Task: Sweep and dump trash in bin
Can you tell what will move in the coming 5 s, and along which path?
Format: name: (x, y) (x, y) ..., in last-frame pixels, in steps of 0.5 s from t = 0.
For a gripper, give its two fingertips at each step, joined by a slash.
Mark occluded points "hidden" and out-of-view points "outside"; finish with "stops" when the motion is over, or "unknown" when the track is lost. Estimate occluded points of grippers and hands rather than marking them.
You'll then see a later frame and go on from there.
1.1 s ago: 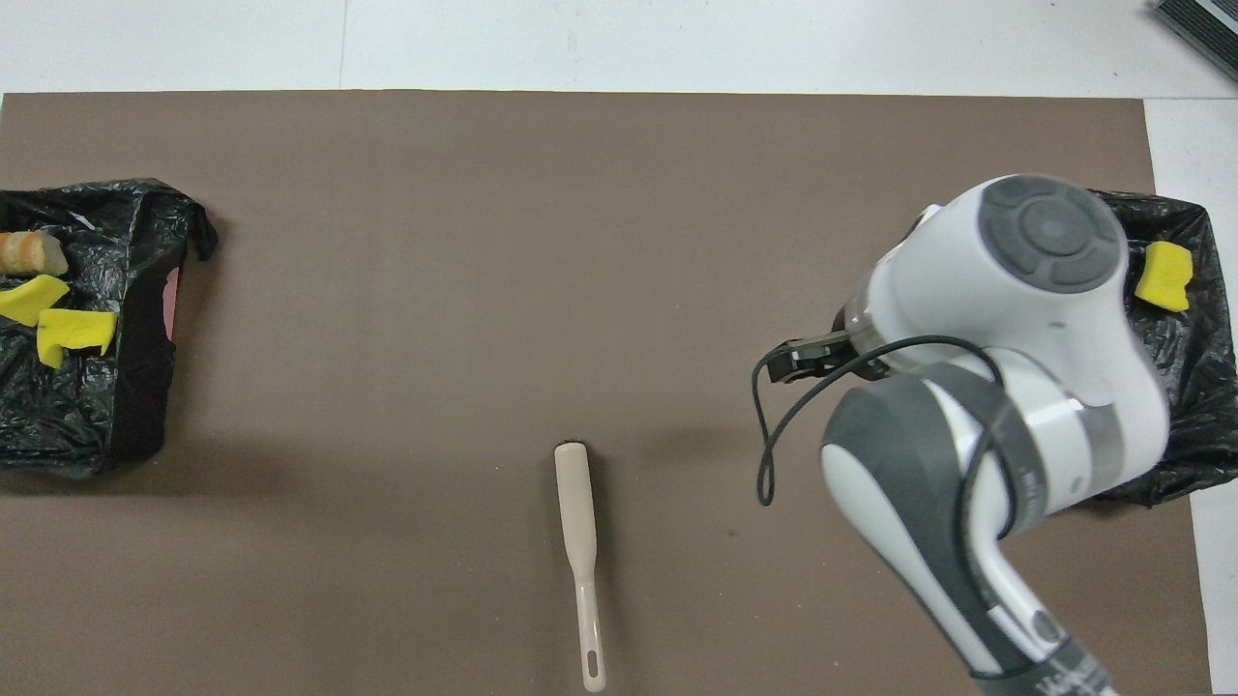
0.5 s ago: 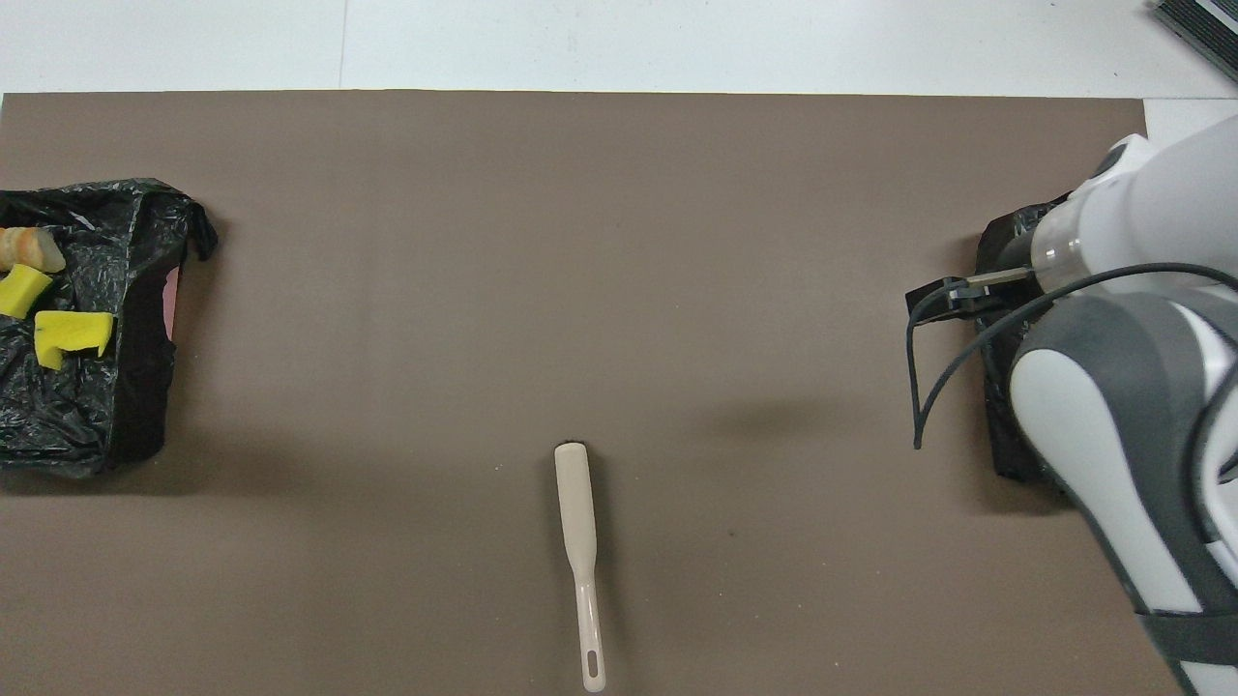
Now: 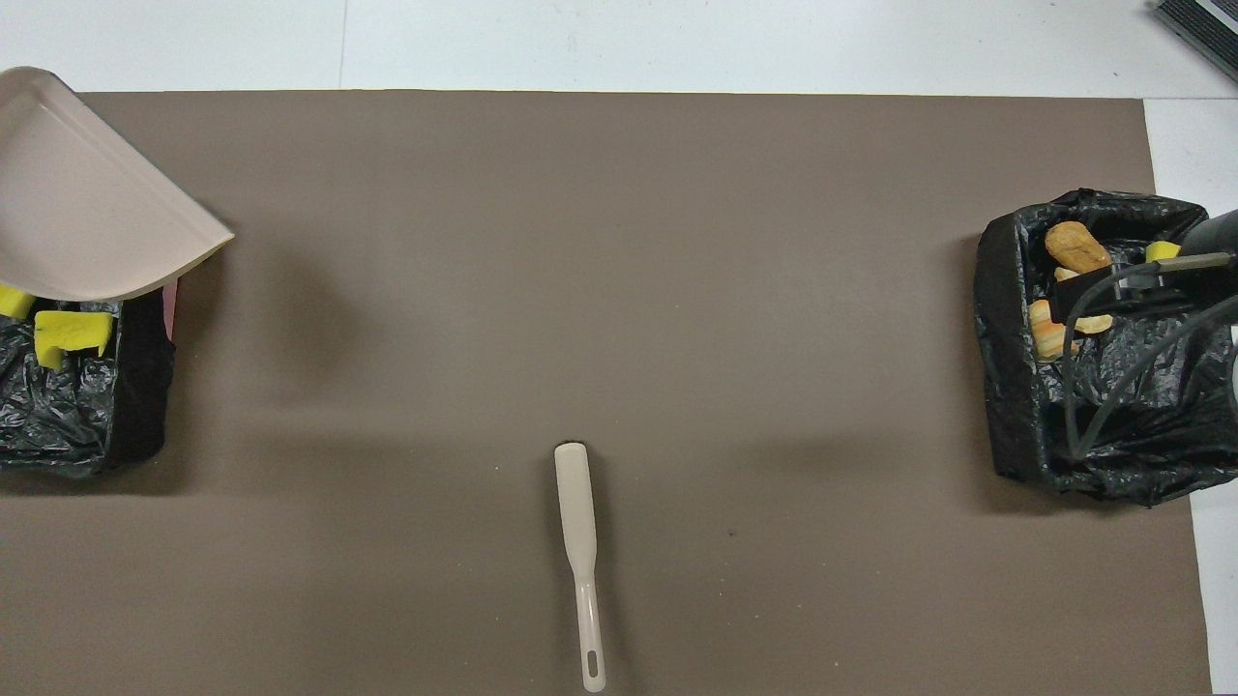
beige dustpan: (70, 209) (194, 205) (414, 189) (581, 237) (609, 267) stops
robot's left gripper: outside (308, 305)/(278, 297) (537, 322)/(511, 319) (599, 343)/(575, 342) (620, 343)/(571, 343) (543, 305)/(469, 313) (402, 306)/(317, 314) (250, 319)/(152, 321) (145, 351)/(29, 348) (120, 361)/(1, 362) (116, 362)/outside

